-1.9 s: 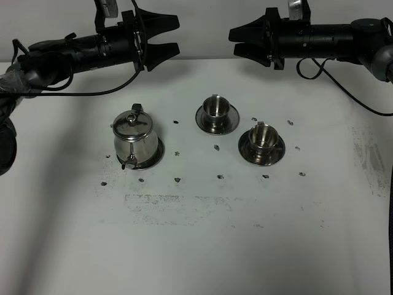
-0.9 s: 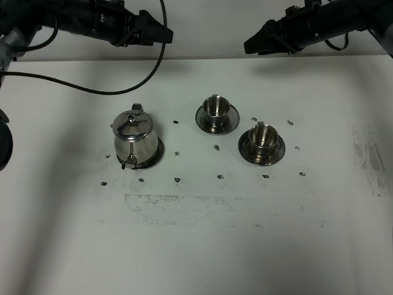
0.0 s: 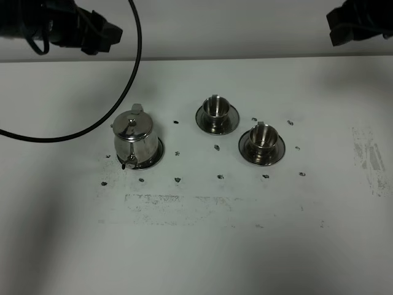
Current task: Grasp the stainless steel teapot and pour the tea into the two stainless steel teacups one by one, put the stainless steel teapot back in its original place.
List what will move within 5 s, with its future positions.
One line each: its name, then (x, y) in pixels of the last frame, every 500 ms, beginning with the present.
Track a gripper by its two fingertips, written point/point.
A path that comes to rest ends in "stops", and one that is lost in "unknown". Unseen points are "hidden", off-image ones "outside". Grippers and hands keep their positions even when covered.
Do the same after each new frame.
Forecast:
left gripper: (122, 31)/(117, 42) (118, 32)/(113, 44) (119, 31)/(114, 43) (120, 34)/(115, 46) (118, 36)/(114, 48) (117, 38)/(113, 50) (133, 32)/(127, 46) (152, 32)/(144, 54) (155, 57)/(146, 77) (156, 85)/(146, 101) (150, 95)/(139, 109)
right gripper: (327, 17)/(332, 42) (381, 69)/(384, 84) outside outside outside outside outside outside outside outside outside

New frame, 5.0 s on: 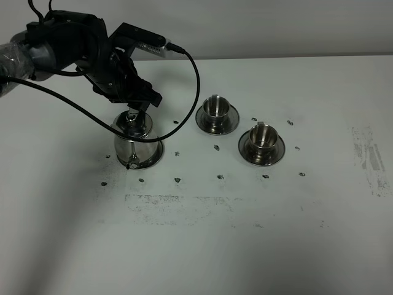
stainless steel teapot: (135, 138) (133, 141) (131, 142) (131, 142) (131, 142) (131, 142) (131, 143) stops
round steel teapot saucer: (139, 151) (136, 152) (134, 153) (134, 153) (134, 153) (134, 153) (133, 154) (132, 154) stops
left gripper: (149, 95)/(139, 109) (135, 101)/(123, 114) (125, 102)/(113, 114) (99, 91)/(87, 108) (94, 93)/(87, 110) (99, 103)/(92, 119) (103, 115)/(95, 129) (96, 132)/(90, 145) (97, 142)/(91, 154) (99, 143)/(92, 156) (80, 132)/(71, 149)

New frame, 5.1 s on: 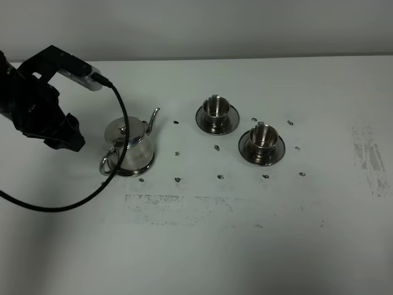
stainless steel teapot: (129, 145) (129, 145) (129, 145) (130, 144) (131, 143) (131, 142) (133, 133) (134, 124) (170, 103) (220, 95) (218, 101)
left gripper: (77, 130)/(68, 147) (100, 139)/(91, 156) (104, 144)/(111, 160) (106, 147)/(113, 160) (108, 151)/(115, 160) (109, 154)/(117, 160) (110, 147)/(116, 152) (110, 139)/(116, 144) (139, 117)/(145, 122) (188, 104)/(193, 109) (184, 101)/(187, 107)

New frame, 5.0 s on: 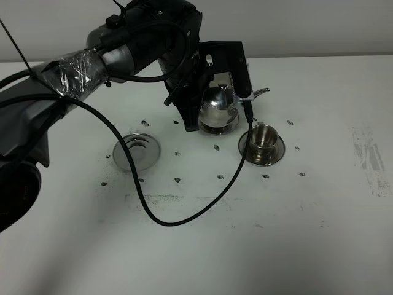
stainless steel teapot: (218, 101) (218, 108) (212, 111) (212, 115) (215, 114) (218, 117) (219, 117) (220, 115) (221, 114) stops
left gripper: (184, 101)/(187, 107) (184, 99)/(186, 105) (179, 98)/(181, 104) (182, 100)/(183, 106) (185, 99)/(186, 105) (190, 100)/(191, 106) (192, 99)/(193, 105) (194, 97)/(195, 103) (195, 95)/(196, 101) (197, 93)/(198, 100) (198, 93)/(199, 99)

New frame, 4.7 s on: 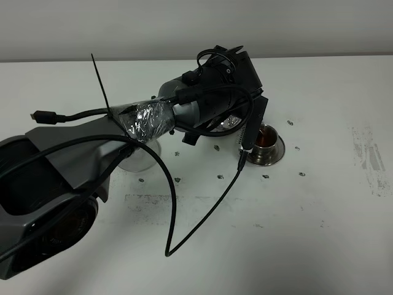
stainless steel teapot: (223, 113) (223, 113) (223, 113) (223, 112) (223, 113) (223, 113) (223, 113) (225, 115) (214, 134) (214, 147) (215, 161)
left gripper: (198, 93)/(199, 99) (199, 92)/(199, 99) (199, 92)/(199, 98) (199, 92)/(199, 98) (199, 92)/(199, 98) (197, 94)/(198, 100) (194, 102)/(196, 108) (193, 118)/(197, 124) (183, 143)/(188, 149) (184, 156)/(189, 162) (186, 169)/(191, 175)

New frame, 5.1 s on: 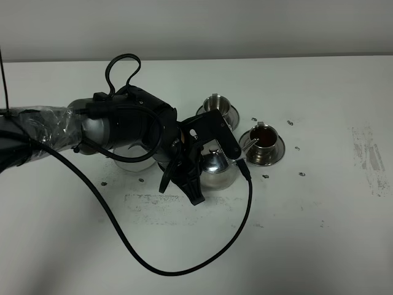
stainless steel teapot: (215, 164) (215, 165) (186, 111) (167, 87) (167, 88) (167, 88) (168, 89) (168, 88) (168, 86) (171, 83) (172, 81)
left gripper: (186, 172)/(191, 178) (186, 173)/(191, 178) (156, 119)/(161, 124) (135, 90)/(139, 95) (136, 86)/(139, 92) (137, 82)/(139, 88) (138, 79)/(139, 85) (139, 75)/(140, 82) (141, 72)/(141, 78) (146, 67)/(146, 73) (147, 64)/(148, 70)

